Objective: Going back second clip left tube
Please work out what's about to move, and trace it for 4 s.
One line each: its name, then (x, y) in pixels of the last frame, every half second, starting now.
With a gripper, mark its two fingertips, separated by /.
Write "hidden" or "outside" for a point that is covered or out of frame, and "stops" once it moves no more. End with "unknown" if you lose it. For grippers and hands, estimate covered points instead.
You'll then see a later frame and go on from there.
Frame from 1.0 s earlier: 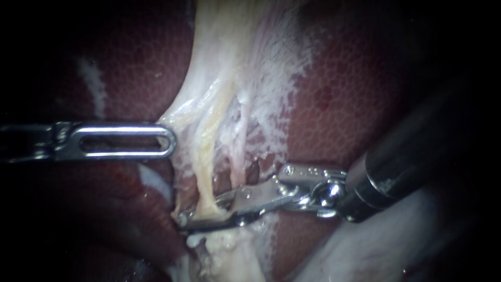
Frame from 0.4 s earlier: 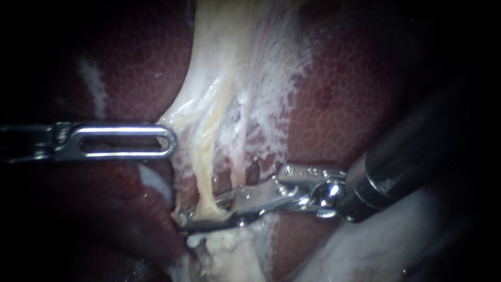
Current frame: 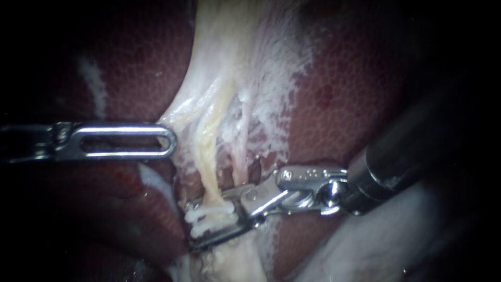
pale gallbladder with tubes: (222, 84) (222, 84) (222, 84) (222, 85) (222, 85) (225, 85) (232, 86) (237, 87) (238, 87)
white surgical clip: (210, 211) (210, 211) (211, 211) (212, 211) (212, 211) (215, 210) (222, 210) (227, 209) (228, 208)
left gripper: (175, 141)/(173, 144) (176, 142)/(174, 145) (177, 143)/(174, 146) (177, 144)/(175, 147) (178, 145)/(175, 147) (183, 146)/(181, 148) (204, 149)/(201, 152) (225, 152)/(222, 155) (226, 153)/(223, 156)
right gripper: (186, 204)/(193, 246) (186, 203)/(195, 247) (215, 185)/(224, 233) (250, 162)/(260, 214) (284, 137)/(292, 193) (299, 127)/(308, 184) stops

